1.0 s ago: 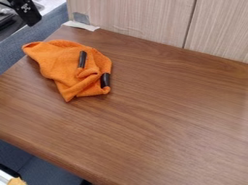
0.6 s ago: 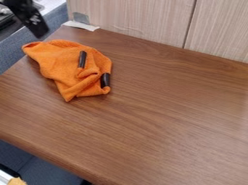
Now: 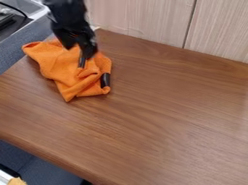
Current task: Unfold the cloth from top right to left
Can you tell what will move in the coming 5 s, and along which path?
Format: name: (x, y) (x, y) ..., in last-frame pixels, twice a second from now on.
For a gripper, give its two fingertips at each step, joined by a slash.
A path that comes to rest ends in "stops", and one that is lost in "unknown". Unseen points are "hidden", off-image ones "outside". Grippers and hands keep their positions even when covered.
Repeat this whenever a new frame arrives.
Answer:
orange cloth with black tape: (72, 68) (72, 68) (72, 68) (72, 67) (70, 67) (66, 66) (57, 70) (50, 73) (47, 75) stops
black robot gripper: (68, 48)/(90, 57) (71, 57)/(93, 66) (73, 63)/(88, 68) (76, 64)/(83, 66) (65, 59)/(71, 61) (37, 50)/(42, 52) outside outside outside outside outside

